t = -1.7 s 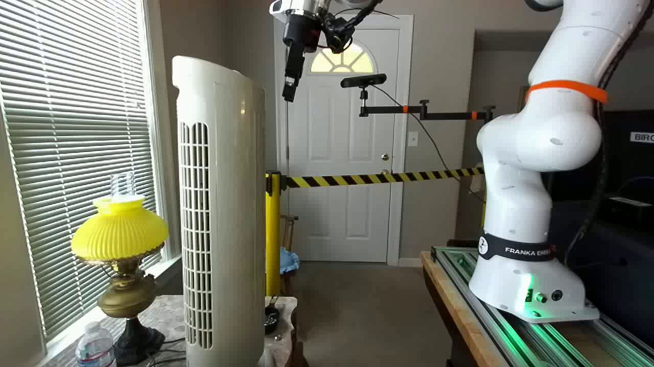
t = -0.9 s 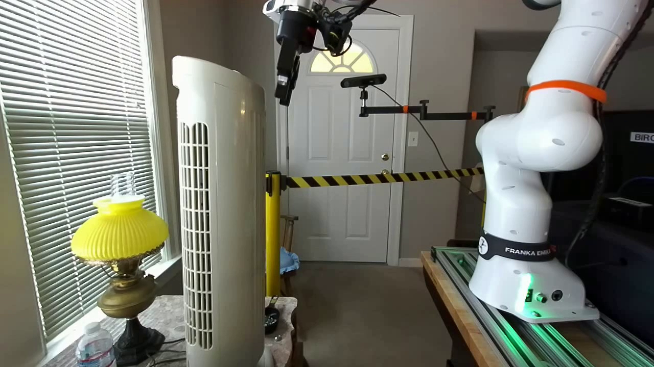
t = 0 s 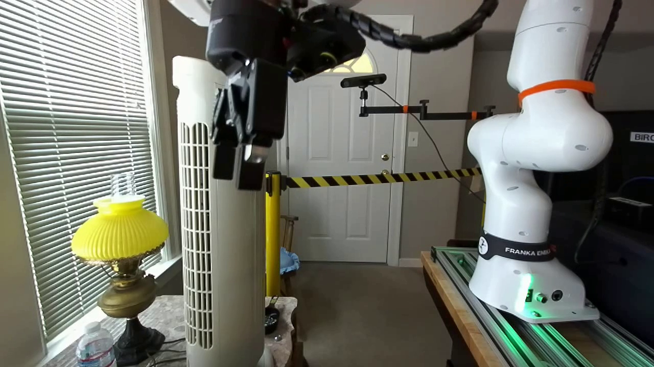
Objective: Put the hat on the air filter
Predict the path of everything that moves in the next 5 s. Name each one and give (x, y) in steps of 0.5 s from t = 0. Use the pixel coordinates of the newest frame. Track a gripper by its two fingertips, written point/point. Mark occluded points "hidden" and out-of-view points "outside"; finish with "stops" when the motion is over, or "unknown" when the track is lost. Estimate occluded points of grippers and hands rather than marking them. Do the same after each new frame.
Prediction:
gripper: (223, 179)/(249, 189) (159, 248)/(203, 278) (139, 292)/(197, 320) (150, 356)/outside outside outside outside outside outside outside outside

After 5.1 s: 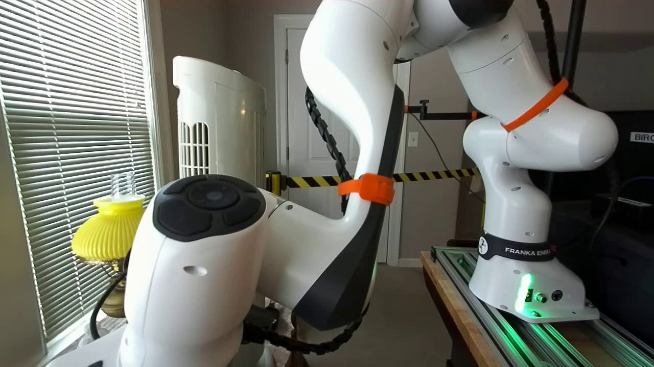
straw hat: hidden hidden hidden (157, 254) (217, 116) (285, 29) (341, 8) (351, 5) (347, 6) (321, 8) (291, 17)
gripper: outside outside (121, 351)/(125, 354) (161, 179)/(165, 183) (241, 29)/(244, 32) outside outside outside outside outside outside

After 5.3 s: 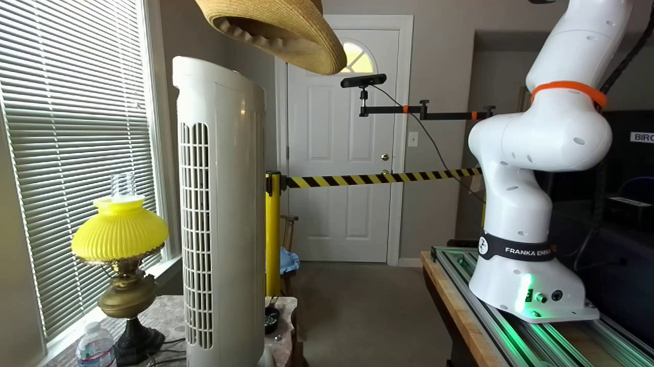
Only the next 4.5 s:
straw hat: (273, 24) (252, 37) (236, 44) (222, 48) (206, 49) (201, 52) (204, 63) (209, 77) (213, 90) (213, 90)
gripper: outside outside (248, 10)/(248, 12) (235, 15)/(235, 17) (218, 14)/(218, 16) (211, 17)/(211, 19) (214, 34)/(214, 36) (219, 38)/(220, 47) outside outside

